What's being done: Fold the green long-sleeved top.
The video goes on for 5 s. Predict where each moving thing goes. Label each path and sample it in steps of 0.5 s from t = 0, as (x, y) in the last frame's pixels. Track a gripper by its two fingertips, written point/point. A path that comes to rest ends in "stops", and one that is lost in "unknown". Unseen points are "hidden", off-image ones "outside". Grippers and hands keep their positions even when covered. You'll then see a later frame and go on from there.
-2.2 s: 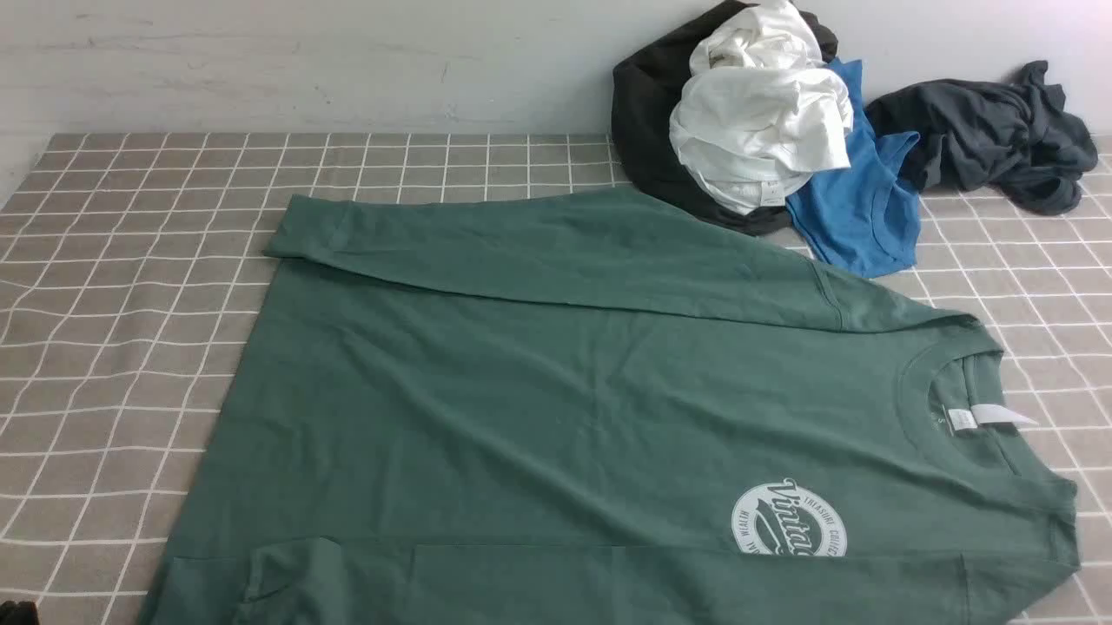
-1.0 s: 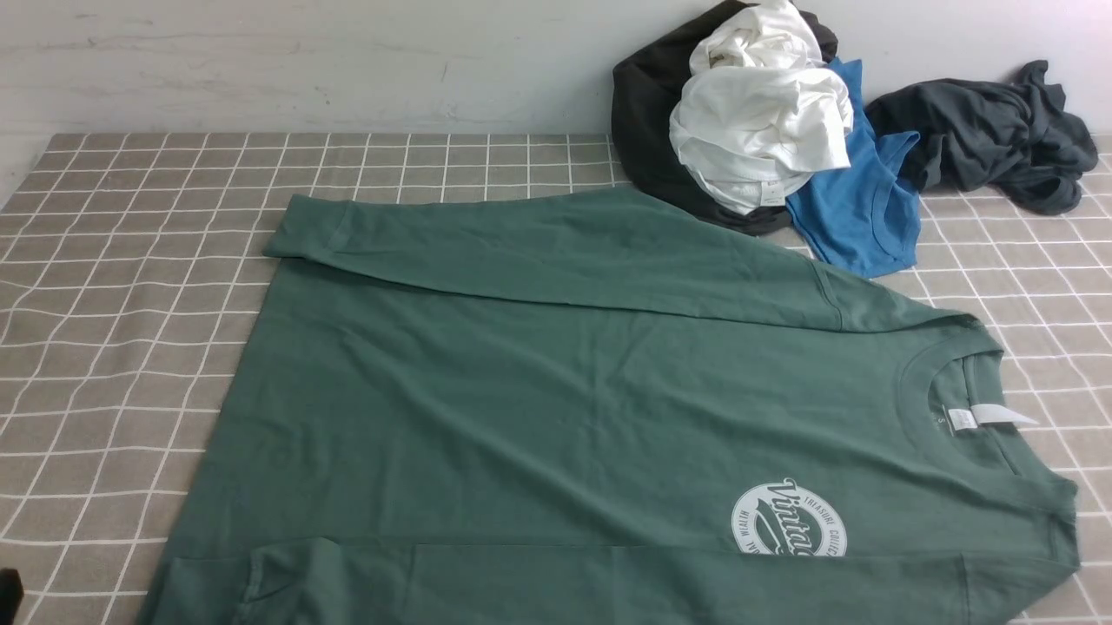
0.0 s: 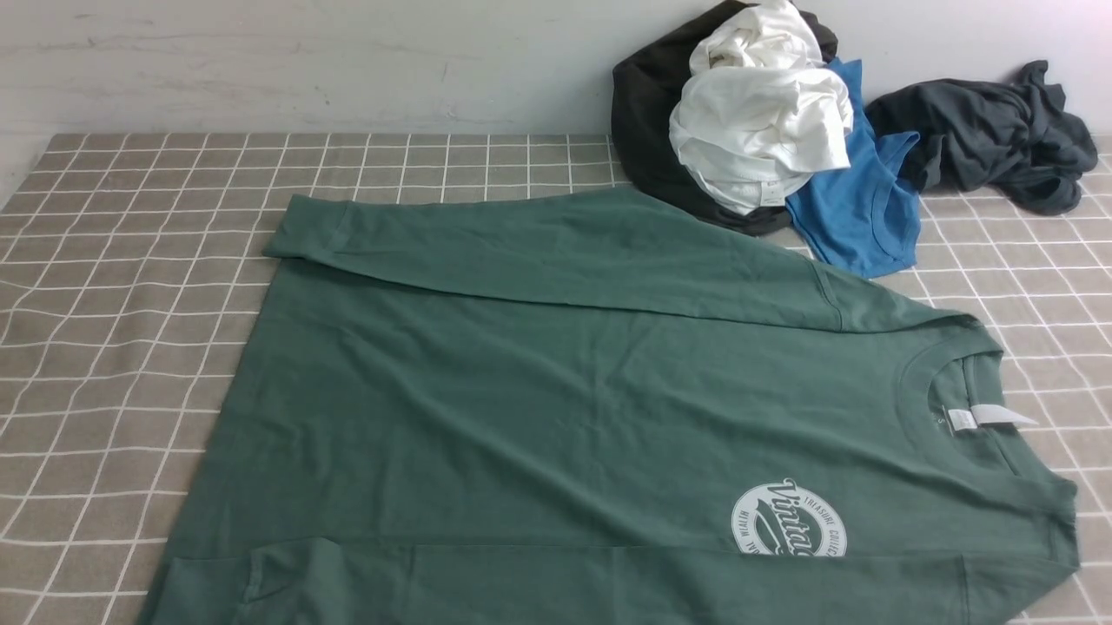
robot's left gripper: outside (193, 555)/(231, 556) (155, 585)/(215, 585) (193, 575)/(194, 575) (198, 359)/(199, 359) (238, 303)/(281, 307) (285, 251)/(336, 238) (278, 252)/(310, 240) (259, 218)/(263, 218) (235, 344)/(240, 345) (187, 448)/(220, 454)
robot's right gripper: outside (971, 544)/(972, 544) (893, 535)/(893, 535) (891, 533)/(891, 533) (891, 532)/(891, 532) (888, 525)/(889, 525) (893, 519)/(893, 519) (890, 498)/(890, 498) (896, 491)/(896, 491) (932, 485)/(933, 485) (918, 468)/(918, 468)

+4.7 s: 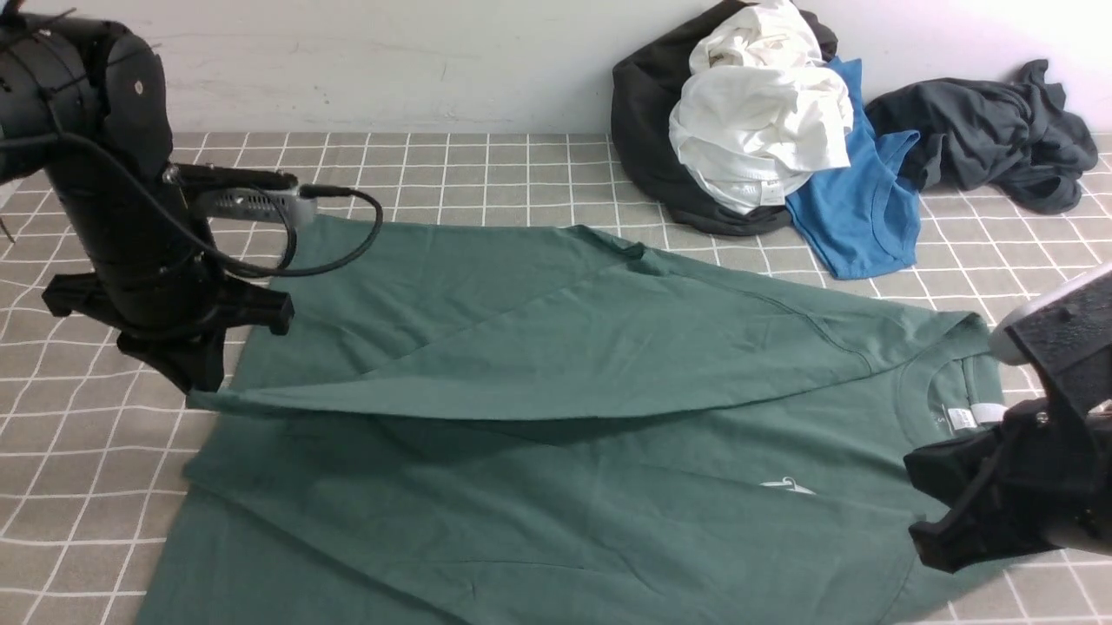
green long-sleeved top: (591, 443) (591, 443) (591, 443) (591, 443) (592, 442) (597, 440) (600, 438) (585, 378) (591, 322) (606, 323) (606, 323)
robot's left gripper: (209, 386)/(214, 386) (158, 438)/(222, 458) outside outside outside (140, 570)/(141, 572) (181, 533)/(182, 534) (171, 391)/(173, 392) (277, 169)/(279, 169) (267, 198)/(319, 214) (347, 259)/(359, 262)
robot's right gripper: (922, 468)/(922, 468) (920, 484)/(920, 484) (900, 518)/(900, 518) (895, 519)/(895, 519) (895, 518)/(895, 518) (934, 562)/(942, 536) outside/(928, 566) (912, 437)/(913, 436) (858, 267)/(859, 266) (818, 230)/(846, 216) (670, 321)/(670, 321)

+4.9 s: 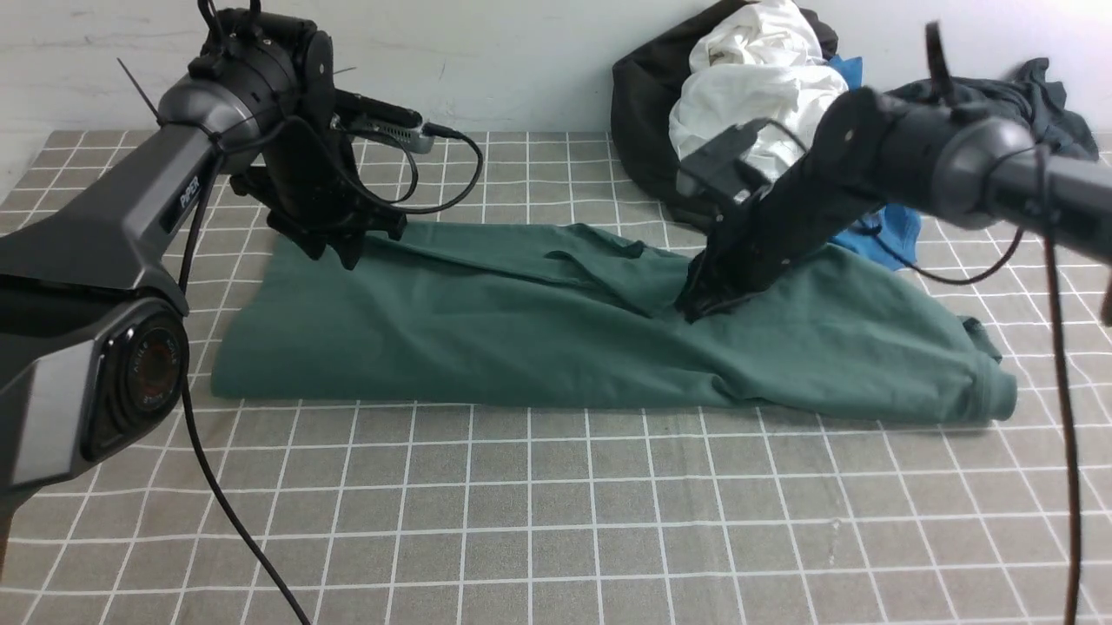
green long-sleeved top: (606, 323) (604, 321) (603, 319) (603, 319) (603, 319) (692, 299) (663, 312) (599, 330) stops
robot's left gripper: (331, 254)/(357, 262) (361, 261)/(361, 261) (331, 87)/(331, 87) (261, 270)/(261, 270) (187, 399)/(187, 399) (172, 478)/(172, 478) (207, 460)/(207, 460) (215, 460)/(216, 460) (223, 398)/(223, 398) (194, 404)/(194, 404) (205, 400)/(205, 400)
robot's right gripper: (681, 314)/(682, 314) (701, 189)/(704, 189) (900, 282)/(908, 281) (941, 363)/(1009, 367) (908, 352)/(940, 358) (1100, 199)/(1107, 198) (620, 174)/(625, 175) (433, 258)/(460, 262) (487, 293)/(498, 291) (370, 284)/(370, 284) (518, 373)/(518, 373)

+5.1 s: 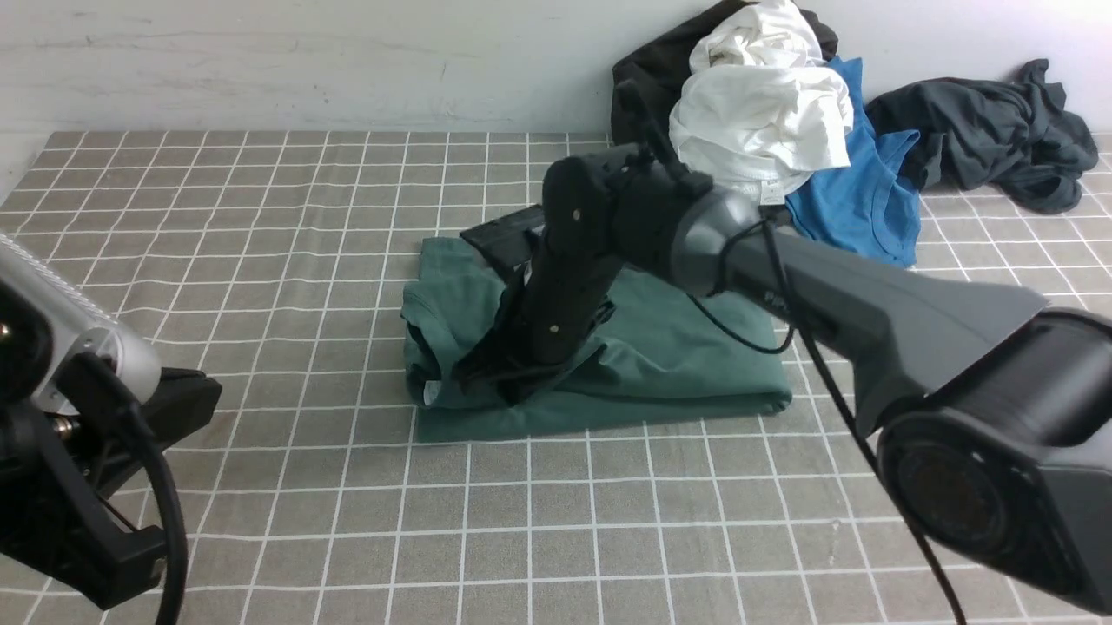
robot's left gripper: (206, 398)/(206, 398) (206, 398)/(206, 398) (115, 372)/(115, 372) (37, 402)/(37, 402) (84, 438)/(84, 439) (94, 450)/(94, 450) (96, 452)/(96, 452) (100, 456)/(100, 457) (95, 550)/(95, 550) outside outside
robot's right gripper: (497, 396)/(497, 396) (410, 322)/(410, 322) (602, 117)/(605, 116) (970, 242)/(973, 240) outside (1082, 581)/(1085, 579) outside stops

